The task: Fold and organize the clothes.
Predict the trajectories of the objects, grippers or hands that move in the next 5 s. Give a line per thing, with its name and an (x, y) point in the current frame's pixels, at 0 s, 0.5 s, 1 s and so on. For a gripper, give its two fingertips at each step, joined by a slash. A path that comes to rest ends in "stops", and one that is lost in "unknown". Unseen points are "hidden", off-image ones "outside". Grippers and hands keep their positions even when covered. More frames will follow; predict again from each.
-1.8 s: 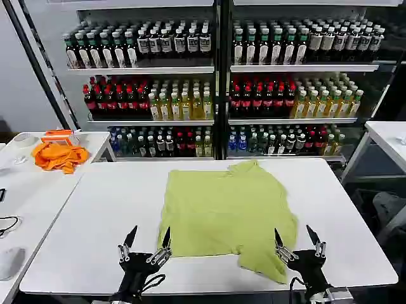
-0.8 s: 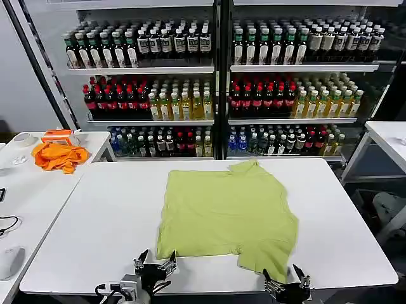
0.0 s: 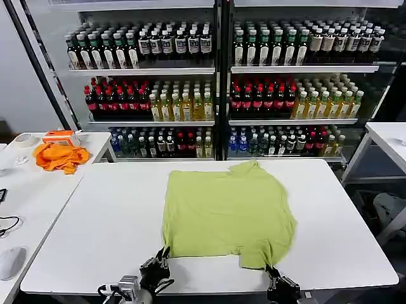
light green t-shirt: (230, 216) (228, 218) (225, 214) (224, 208) (224, 206) (224, 204) (224, 204) (224, 204) (224, 204) (225, 205) (223, 214)
robot's left gripper: (169, 254)/(169, 254) (165, 252)/(166, 252) (156, 239)/(157, 239) (157, 233)/(158, 233) (159, 225)/(159, 225) (154, 214)/(171, 214) (154, 219)/(174, 219) (153, 227)/(173, 226) (164, 230)/(165, 230) (168, 233)/(168, 233) (167, 238)/(168, 238)
robot's right gripper: (269, 267)/(269, 267) (277, 254)/(277, 254) (283, 237)/(283, 237) (273, 218)/(273, 218) (265, 212)/(265, 212) (256, 215)/(276, 211) (260, 219)/(280, 214) (272, 222)/(293, 218) (280, 229)/(280, 229) (280, 233)/(280, 233) (280, 243)/(280, 243)

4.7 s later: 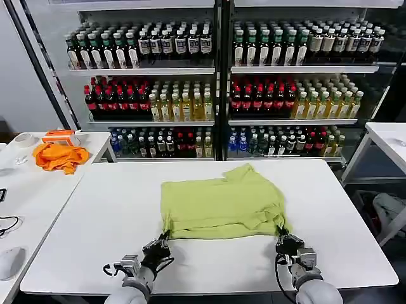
light green t-shirt: (225, 206) (221, 219) (218, 232) (216, 237) stops
robot's left gripper: (169, 234)/(170, 233) (163, 242)/(163, 242) (149, 256)/(158, 256) (131, 265)/(154, 265) (121, 239)/(144, 239) (126, 219)/(147, 218) (139, 208)/(159, 207) (154, 208)/(155, 208) (155, 207)/(156, 207) (152, 199)/(153, 199) (151, 205)/(151, 205)
robot's right gripper: (279, 236)/(279, 236) (279, 250)/(279, 250) (263, 270)/(285, 263) (268, 258)/(292, 251) (253, 221)/(274, 215) (236, 199)/(255, 194) (235, 189)/(252, 185) (244, 190)/(244, 190) (244, 191)/(244, 191) (247, 186)/(247, 186) (254, 185)/(254, 185)

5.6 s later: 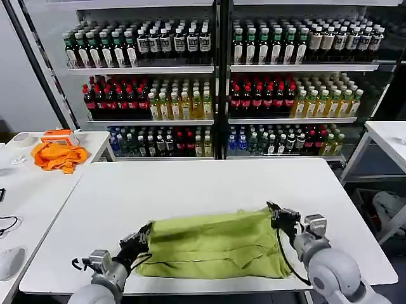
light green t-shirt: (216, 246) (216, 250) (216, 251) (216, 251) (216, 251) (218, 250) (194, 248) (150, 243) (160, 242) (170, 242) (173, 243)
robot's left gripper: (150, 222)/(151, 222) (143, 229)/(153, 229) (134, 229)/(156, 230) (134, 238)/(157, 235) (149, 244)/(149, 244) (152, 244)/(152, 244) (133, 236)/(134, 236) (80, 222)/(80, 222) (122, 212)/(122, 212) (165, 224)/(178, 214) (182, 226)/(195, 217)
robot's right gripper: (269, 205)/(269, 205) (261, 219)/(277, 215) (253, 224)/(274, 219) (250, 227)/(271, 223) (249, 225)/(271, 222) (254, 220)/(275, 217) (259, 214)/(281, 212) (259, 212)/(281, 210) (259, 213)/(281, 210) (260, 212)/(282, 210) (260, 209)/(282, 207)

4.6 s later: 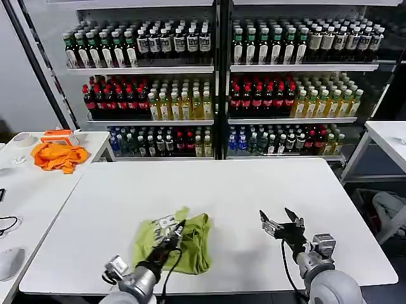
light green t-shirt: (173, 243) (173, 244) (173, 244) (174, 244) (176, 244) (155, 239) (103, 226) (90, 225) (120, 228) (152, 226) (178, 222)
robot's left gripper: (171, 225)/(185, 216) (179, 226)/(193, 217) (139, 233)/(157, 225) (138, 242)/(157, 236) (150, 237)/(150, 237) (153, 231)/(153, 231) (115, 216)/(115, 216) (64, 195)/(65, 194) (128, 213)/(128, 214) (166, 212)/(177, 217) (184, 193)/(204, 198)
robot's right gripper: (261, 211)/(283, 209) (259, 209)/(281, 207) (258, 211)/(279, 209) (260, 212)/(281, 209) (261, 212)/(282, 210) (262, 210)/(284, 208) (261, 208)/(283, 206) (260, 209)/(281, 207) (268, 208)/(290, 206) (272, 206)/(295, 204) (266, 207)/(288, 204)

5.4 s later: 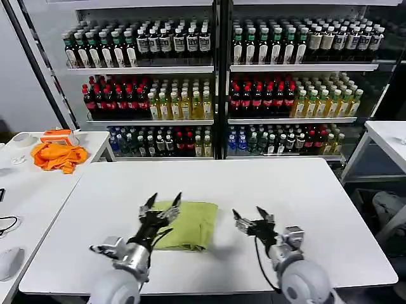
light green t-shirt: (179, 225) (179, 225) (176, 225) (178, 225) (178, 225) (178, 225) (178, 225) (189, 222) (208, 217) (223, 213) (224, 213)
robot's left gripper: (166, 192)/(187, 193) (126, 204)/(147, 199) (116, 210)/(138, 203) (114, 211)/(136, 204) (116, 212)/(137, 205) (117, 213)/(138, 206) (117, 213)/(138, 206) (118, 213)/(138, 206) (119, 212)/(139, 205) (122, 214)/(142, 207) (119, 216)/(141, 211)
robot's right gripper: (238, 210)/(259, 207) (197, 222)/(215, 220) (201, 221)/(201, 221) (211, 219)/(211, 219) (216, 212)/(227, 212) (200, 221)/(220, 221) (209, 222)/(209, 222) (208, 220)/(208, 220) (219, 215)/(219, 215) (243, 207)/(261, 207) (255, 197)/(276, 193)

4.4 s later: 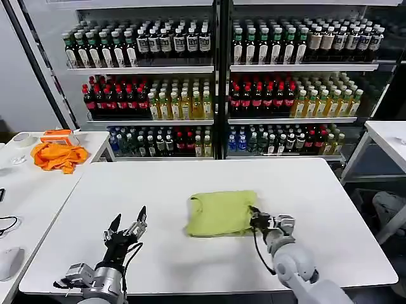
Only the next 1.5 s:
robot's right gripper: (237, 208)/(256, 208) (254, 199)/(274, 196) (259, 198)/(281, 193) (271, 201)/(294, 196)

